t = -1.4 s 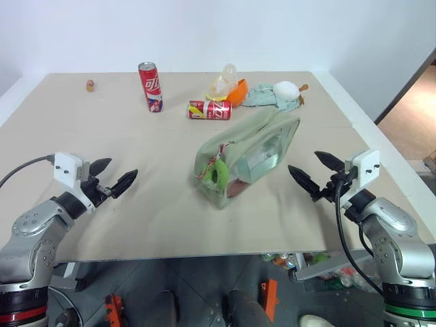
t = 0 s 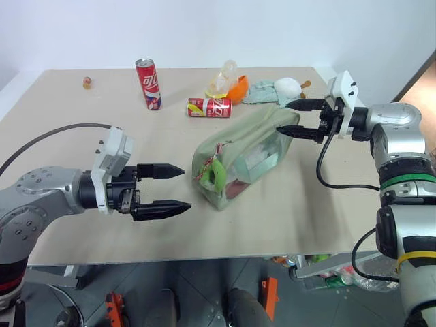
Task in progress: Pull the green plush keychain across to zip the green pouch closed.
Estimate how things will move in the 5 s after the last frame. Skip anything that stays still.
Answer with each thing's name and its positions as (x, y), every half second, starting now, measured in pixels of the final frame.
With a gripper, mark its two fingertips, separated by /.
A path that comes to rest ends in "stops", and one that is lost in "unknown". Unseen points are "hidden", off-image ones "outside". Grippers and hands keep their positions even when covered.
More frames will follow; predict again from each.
green zippered pouch: (244, 157) (233, 154) (222, 151) (223, 150) (223, 150) (223, 150) (223, 150) (223, 150) (223, 150) (227, 150) (229, 151)
green plush keychain: (214, 176) (187, 159) (159, 142) (161, 139) (161, 127) (211, 119) (224, 120) (219, 119) (216, 117) (219, 116) (221, 114)
left gripper: (185, 172)/(191, 205) (169, 163)/(179, 192) (144, 145)/(161, 168) (152, 138)/(167, 152) (157, 127)/(163, 132) (208, 121)/(212, 126) (212, 129)/(218, 135) (189, 135)/(197, 141) (174, 140)/(178, 143) (178, 140)/(182, 144) (180, 140)/(184, 143)
right gripper: (285, 105)/(276, 129) (275, 124)/(269, 137) (265, 140)/(260, 147) (267, 139)/(262, 146) (267, 138)/(262, 146) (267, 138)/(263, 146) (267, 139)/(263, 146) (267, 139)/(263, 146) (267, 140)/(262, 146) (236, 106)/(226, 134) (221, 107)/(214, 127)

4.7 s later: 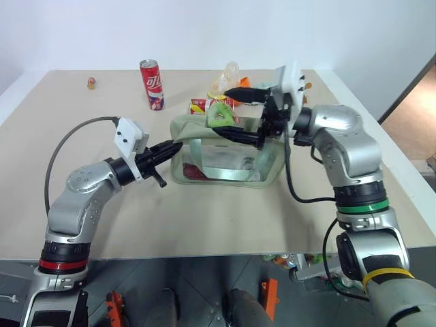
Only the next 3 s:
green zippered pouch: (228, 151) (230, 151) (232, 150) (234, 150) (229, 151) (224, 152) (219, 153)
green plush keychain: (221, 116) (221, 113) (253, 96) (321, 115) (303, 142) (288, 158) (272, 174)
left gripper: (179, 140)/(183, 144) (181, 140)/(185, 143) (182, 140)/(185, 143) (182, 142)/(185, 144) (166, 140)/(176, 148) (148, 138)/(165, 152) (129, 137)/(155, 156)
right gripper: (223, 93)/(211, 129) (220, 117)/(216, 126) (256, 90)/(250, 97) (323, 107)/(318, 112) (305, 135)/(298, 148) (292, 150)/(280, 170) (280, 164)/(263, 193)

